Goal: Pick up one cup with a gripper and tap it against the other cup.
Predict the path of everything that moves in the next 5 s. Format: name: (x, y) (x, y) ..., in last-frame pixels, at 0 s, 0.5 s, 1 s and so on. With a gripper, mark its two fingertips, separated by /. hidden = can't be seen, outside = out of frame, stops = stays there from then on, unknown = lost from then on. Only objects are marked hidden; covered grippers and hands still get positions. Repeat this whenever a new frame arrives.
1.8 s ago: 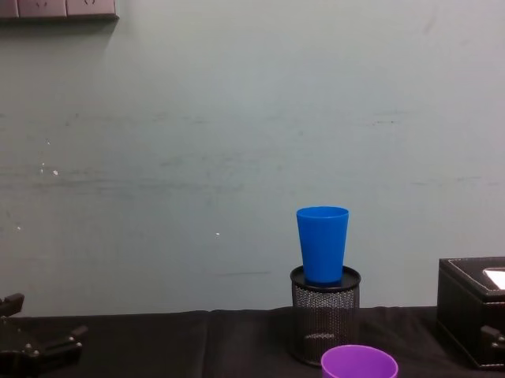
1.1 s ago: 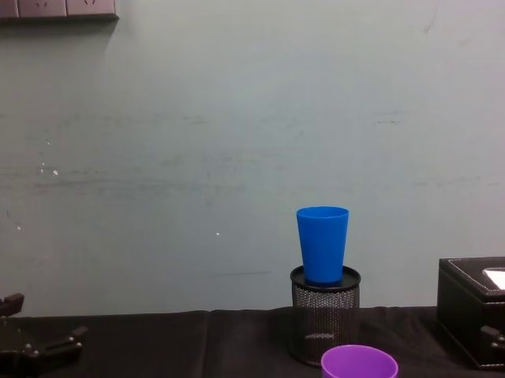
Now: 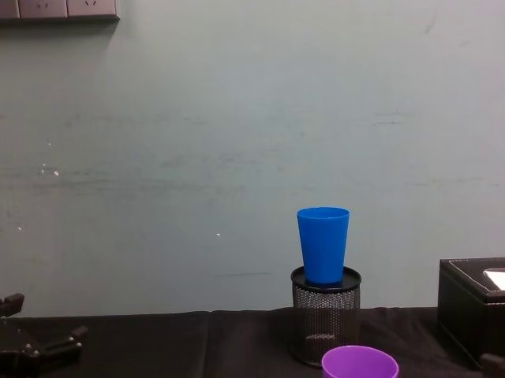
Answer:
purple plastic cup: (359, 376) (359, 376) (360, 376) (365, 351) (371, 323) (378, 304) (380, 296) stops
right gripper: (483, 361)/(503, 332) (384, 372)/(432, 347) (322, 376)/(379, 358) (324, 340)/(377, 322) (329, 303)/(381, 287) (334, 281)/(385, 267) (336, 272)/(387, 259) stops

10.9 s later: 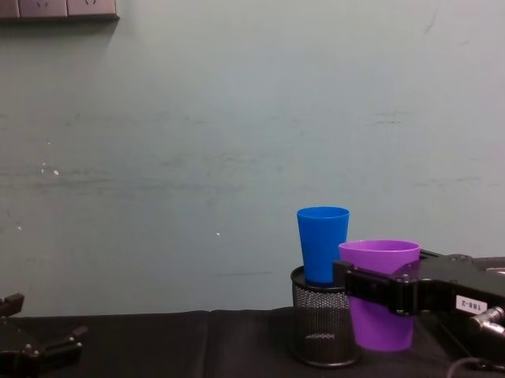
purple plastic cup: (380, 296) (380, 296) (379, 294) (367, 280) (357, 272) (346, 263) (339, 257) stops
right gripper: (336, 272)/(387, 259) (336, 272)/(387, 259) (335, 271)/(384, 258) (327, 261)/(368, 249) (318, 253)/(356, 242) (310, 245)/(343, 236) (305, 239)/(335, 232) stops

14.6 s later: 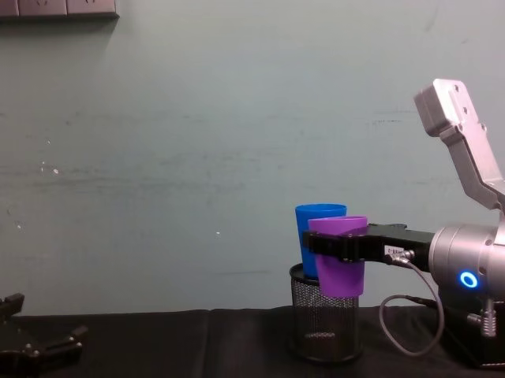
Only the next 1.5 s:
purple plastic cup: (339, 257) (344, 300) (348, 343) (352, 376)
right gripper: (305, 239)/(335, 232) (307, 284)/(346, 267) (309, 329)/(357, 303) (310, 365)/(366, 332)

